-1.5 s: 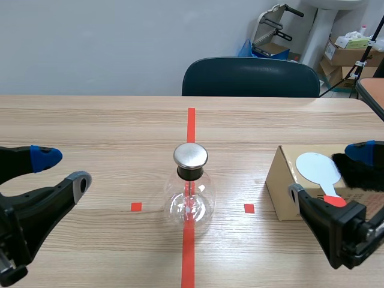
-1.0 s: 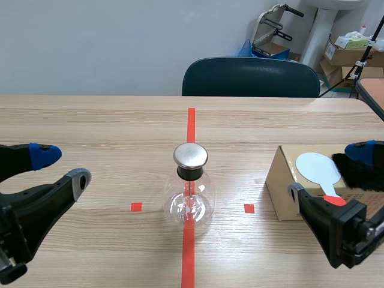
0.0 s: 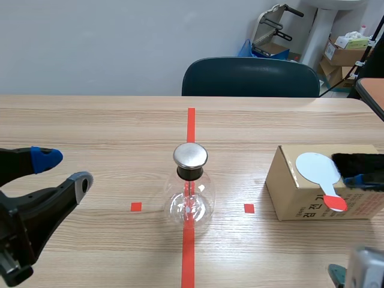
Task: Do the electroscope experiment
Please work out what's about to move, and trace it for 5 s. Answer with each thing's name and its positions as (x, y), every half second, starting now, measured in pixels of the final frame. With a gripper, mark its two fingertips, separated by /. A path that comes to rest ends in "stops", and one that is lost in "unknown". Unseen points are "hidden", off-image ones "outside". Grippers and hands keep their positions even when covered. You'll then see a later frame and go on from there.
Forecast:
robot's left gripper: (63, 159)/(87, 175) (76, 169)/(99, 189) (106, 188)/(125, 216) (120, 204)/(138, 239) (122, 218)/(145, 275) (120, 222)/(143, 282) stops
robot's right gripper: (332, 271)/(346, 192) (345, 262)/(371, 205) (329, 239)/(355, 192) (315, 223)/(342, 177) (315, 222)/(343, 177) (317, 218)/(341, 180) (327, 201)/(330, 197) stops

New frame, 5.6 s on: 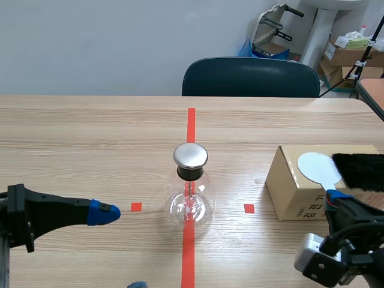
white plastic paddle with red handle: (323, 176) (323, 176) (323, 176) (322, 171) (321, 165) (305, 155) (286, 143) (278, 138) stops
robot's left gripper: (119, 220)/(142, 279) (119, 220)/(142, 279) (119, 220)/(142, 279) (119, 220)/(142, 279) (119, 220)/(142, 279) (115, 213)/(139, 268) (123, 207)/(129, 215) (153, 219)/(153, 219) (155, 215)/(155, 215) (161, 213)/(161, 213) (160, 213)/(160, 213)
robot's right gripper: (329, 199)/(330, 199) (329, 199)/(330, 199) (329, 199)/(330, 199) (329, 199)/(330, 199) (330, 194)/(330, 193) (313, 155)/(313, 154) (286, 158)/(287, 157) (272, 161)/(272, 161) (277, 163)/(278, 162) stops

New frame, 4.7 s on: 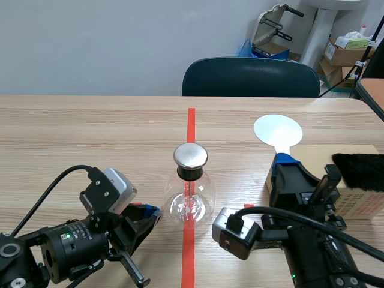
white plastic paddle with red handle: (280, 139) (280, 139) (279, 139) (278, 139) (277, 139) (277, 139) (277, 139) (277, 139) (277, 139) (254, 141) (212, 153)
robot's right gripper: (279, 163)/(279, 162) (279, 163)/(279, 162) (276, 163)/(276, 163) (276, 163)/(276, 163) (276, 163)/(276, 163) (276, 163)/(276, 163) (276, 163)/(276, 163) (276, 163)/(276, 163) (276, 163)/(276, 163) (259, 166)/(259, 165) (219, 179)/(219, 179)

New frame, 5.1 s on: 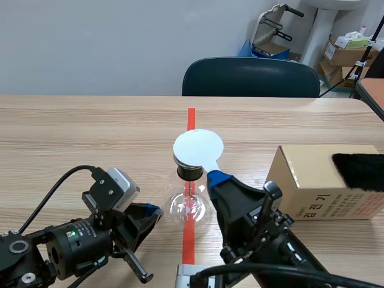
white plastic paddle with red handle: (203, 156) (201, 157) (200, 157) (223, 152) (251, 145) (280, 139) (215, 151) (194, 160) (200, 158) (218, 149) (254, 143)
robot's right gripper: (213, 182)/(213, 182) (208, 186)/(208, 185) (208, 186)/(208, 185) (253, 167)/(253, 166) (298, 162)/(298, 162) (279, 163)/(279, 162) (223, 177)/(224, 176) (206, 186)/(206, 186) (206, 186)/(206, 186) (227, 176)/(227, 175) (270, 164)/(270, 163)

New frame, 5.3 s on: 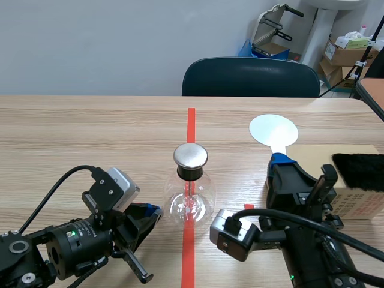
white plastic paddle with red handle: (275, 139) (275, 139) (275, 139) (275, 139) (277, 139) (300, 138) (367, 133) (377, 143) (374, 161) (372, 172) (373, 176)
robot's left gripper: (161, 212)/(161, 212) (161, 212)/(161, 212) (161, 212)/(161, 212) (161, 212)/(161, 212) (161, 212)/(161, 212) (159, 206)/(163, 210) (131, 193)/(153, 214) (132, 208)/(160, 246) (122, 196)/(145, 242) (99, 207)/(113, 267) (94, 201)/(111, 263)
robot's right gripper: (275, 163)/(275, 163) (275, 163)/(275, 163) (275, 163)/(275, 163) (275, 163)/(275, 163) (275, 163)/(275, 163) (301, 161)/(302, 161) outside outside outside outside outside

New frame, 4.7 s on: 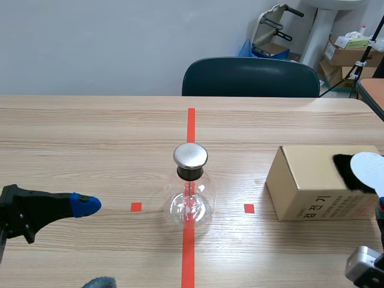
white plastic paddle with red handle: (372, 175) (374, 178) (378, 177) (367, 182) (377, 178) (381, 179) (377, 186) (378, 186) (381, 184) (383, 182) hidden
robot's left gripper: (97, 208)/(109, 273) (92, 198)/(112, 261) (92, 199)/(112, 263) stops
robot's right gripper: (381, 207)/(382, 206) (373, 218)/(374, 217) (372, 215)/(373, 214) outside outside (377, 218)/(378, 217) (362, 226)/(363, 226) outside outside (365, 218)/(365, 218) (374, 213)/(375, 213)

